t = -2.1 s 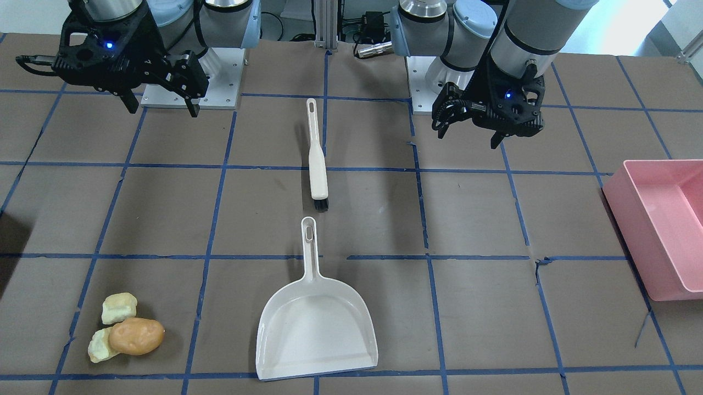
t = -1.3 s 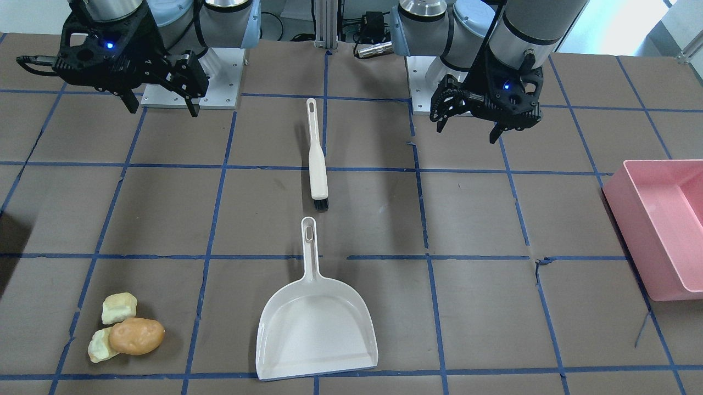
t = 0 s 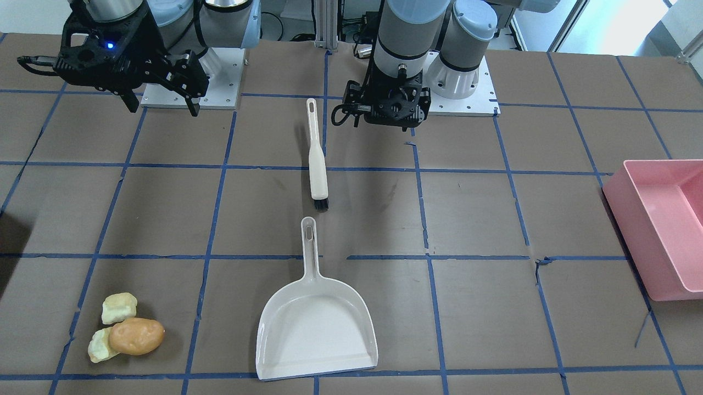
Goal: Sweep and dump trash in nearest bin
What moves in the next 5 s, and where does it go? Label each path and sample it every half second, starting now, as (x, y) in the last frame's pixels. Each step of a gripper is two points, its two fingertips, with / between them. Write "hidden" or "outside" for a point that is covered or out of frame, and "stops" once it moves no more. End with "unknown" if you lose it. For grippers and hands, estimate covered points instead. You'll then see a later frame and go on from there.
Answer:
white hand brush with black bristles: (317, 158) (317, 158) (317, 158) (317, 158) (317, 158) (317, 158) (317, 158) (316, 158) (314, 158) (329, 151) (344, 145)
robot's left gripper: (400, 128)/(356, 124) (348, 120)/(309, 114) (331, 118)/(294, 110) (329, 114)/(294, 110) (329, 115)/(295, 112) (331, 115)/(297, 114) (327, 115)/(295, 114) (317, 118)/(306, 117) (316, 118)/(305, 118) (324, 109)/(314, 109) (341, 97)/(330, 97)
robot's right gripper: (196, 114)/(140, 111) (196, 114)/(140, 111) (196, 114)/(140, 111) (196, 114)/(140, 111) (195, 114)/(140, 111) (195, 114)/(140, 111) (195, 114)/(140, 111) (195, 114)/(140, 111) (195, 114)/(140, 111) (196, 114)/(140, 112) (204, 130)/(149, 129)

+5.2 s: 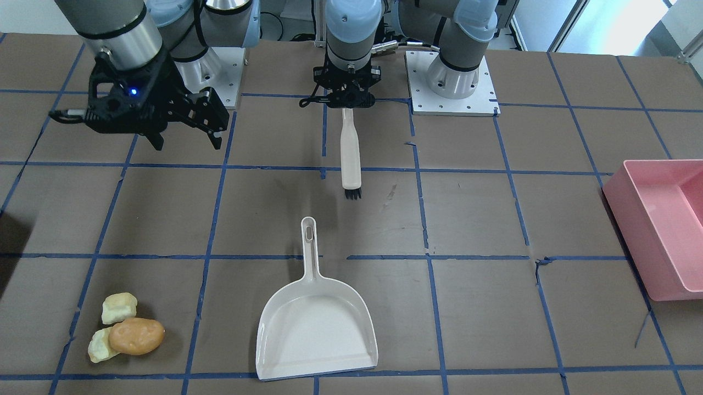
white hand brush with black bristles: (349, 143) (392, 163) (435, 183) (444, 188) (444, 190) (437, 189) (432, 189) (427, 189) (396, 200) (334, 225) (278, 253)
white plastic dustpan: (316, 314) (316, 314) (316, 314) (316, 314) (316, 314) (316, 314) (278, 313) (221, 312) (148, 307) (54, 296) (27, 305)
robot's left gripper: (351, 92)/(340, 93) (394, 101)/(382, 102) (430, 120)/(419, 122) (436, 126)/(425, 127) (434, 126)/(423, 127) (432, 125)/(421, 126) (425, 125)/(414, 124) (425, 124)/(414, 123) (410, 131)/(399, 130) (343, 162)/(331, 161) (267, 198)/(255, 197)
robot's right gripper: (217, 145)/(164, 146) (274, 201)/(226, 204) (318, 241)/(274, 241) (324, 245)/(283, 245) (332, 241)/(296, 243) (327, 243)/(303, 244) (316, 249)/(301, 250) (249, 239)/(232, 242) (116, 210)/(97, 220) outside outside

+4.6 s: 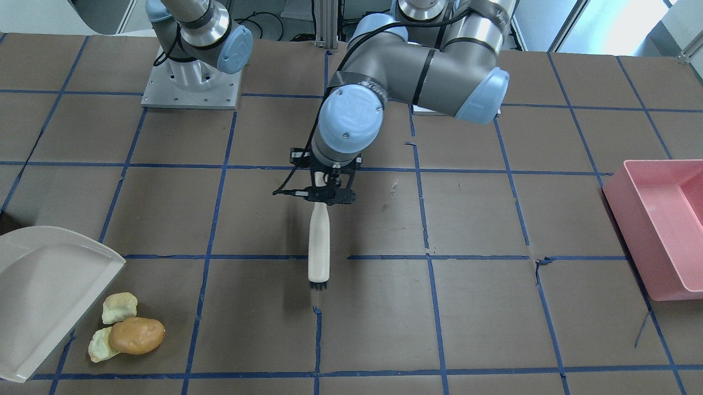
white hand brush with black bristles: (320, 230) (265, 260) (211, 289) (185, 294) (168, 292) (150, 286) (125, 270) (103, 253) (95, 241) (124, 264) (153, 286)
white plastic dustpan: (33, 294) (25, 308) (17, 322) (21, 322) (29, 319) (35, 317) stops
brown potato: (136, 336) (136, 336) (136, 336) (132, 336) (125, 336) (118, 336) (106, 339) stops
pale bread chunk: (119, 307) (119, 307) (119, 307) (119, 307) (119, 307) (116, 307) (105, 304) (94, 297) (85, 283) stops
pale bread chunk: (104, 345) (104, 345) (104, 345) (102, 345) (98, 345) (90, 347) (67, 354) (51, 359) stops
robot's left gripper: (325, 170)/(313, 169) (254, 204)/(241, 204) (211, 224)/(198, 225) (192, 229)/(179, 230) (181, 231)/(168, 231) (167, 229)/(154, 228) (150, 217)/(137, 214) (156, 214)/(146, 208) (144, 196)/(134, 190) (152, 209)/(139, 205) (166, 229)/(152, 228)

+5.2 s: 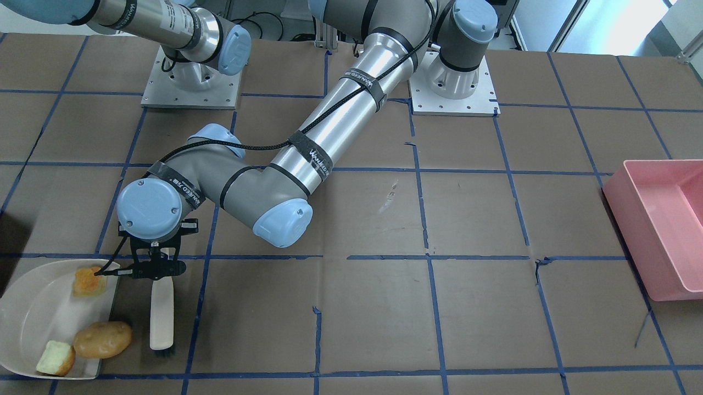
white hand brush with black bristles: (163, 294) (154, 281) (148, 273) (146, 274) (149, 281) (153, 292) (142, 292) (132, 289) (127, 279) (122, 270) (170, 250)
brown potato: (102, 339) (103, 340) (105, 340) (105, 341) (106, 341) (106, 341) (103, 341) (94, 341) (85, 332) (76, 324) (56, 311)
pale bread chunk: (89, 281) (91, 280) (93, 280) (94, 281) (94, 281) (94, 281) (94, 281) (94, 281) (94, 280) (94, 278) (80, 269)
robot's left gripper: (169, 231)/(155, 232) (168, 226)/(155, 227) (156, 211)/(143, 211) (154, 211)/(141, 210) (160, 222)/(147, 222) (161, 230)/(147, 231) (151, 228)/(137, 228) (150, 228)/(136, 227) (144, 223)/(132, 219) (145, 211)/(134, 206) (201, 212)/(187, 209)

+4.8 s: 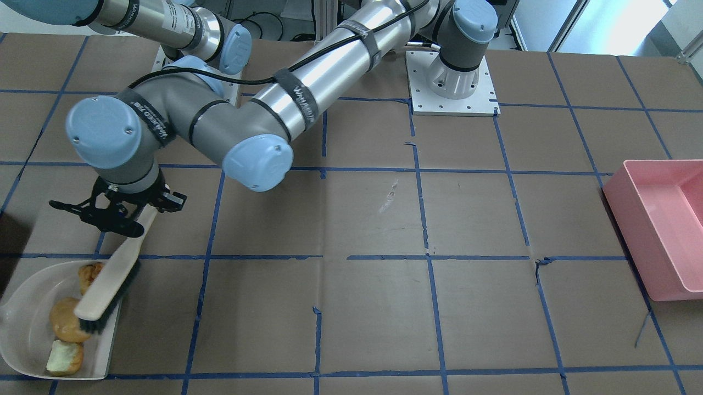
white hand brush with black bristles: (120, 266) (222, 234) (324, 203) (339, 177) (331, 165) (326, 161) (320, 157) stops
white plastic dustpan: (42, 317) (23, 296) (4, 274) hidden hidden hidden hidden hidden hidden hidden hidden
brown potato: (71, 319) (39, 303) (8, 286) hidden hidden hidden hidden hidden hidden hidden hidden
pale bread chunk: (94, 278) (65, 260) (35, 243) hidden hidden hidden hidden hidden hidden hidden hidden
robot's left gripper: (161, 208)/(148, 203) (257, 201)/(243, 200) (332, 148)/(320, 149) (333, 128)/(323, 129) (321, 115)/(311, 116) (317, 113)/(307, 113) (317, 107)/(307, 106) (323, 106)/(313, 106) (331, 103)/(321, 103) stops

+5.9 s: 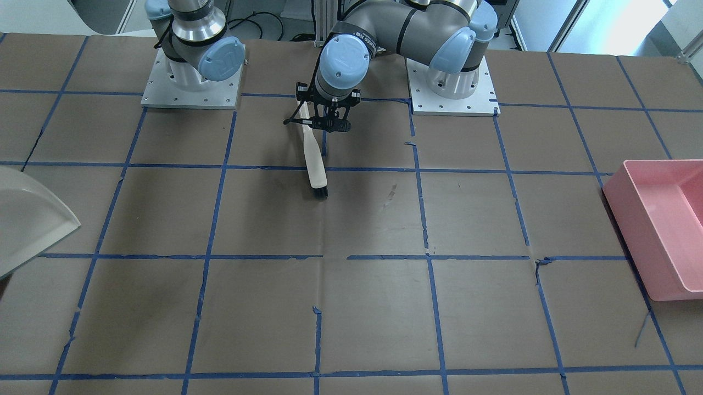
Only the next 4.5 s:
white plastic dustpan: (0, 214) (48, 246) (96, 278) (165, 302) (258, 317) (293, 315) (314, 308) (317, 311) stops
robot's left gripper: (338, 104)/(310, 101) (356, 113)/(317, 110) (440, 128)/(394, 128) (532, 130)/(482, 131) (540, 129)/(490, 129) (538, 130)/(488, 128) (535, 130)/(485, 128) (515, 140)/(465, 135) (502, 147)/(452, 139) (499, 146)/(450, 138)
robot's right gripper: outside outside (69, 193)/(50, 200) (164, 209)/(146, 213) (261, 236)/(244, 238) (313, 233)/(298, 235) (318, 232)/(303, 233) (315, 236)/(300, 238) (318, 241)/(303, 243) (324, 239)/(293, 242)

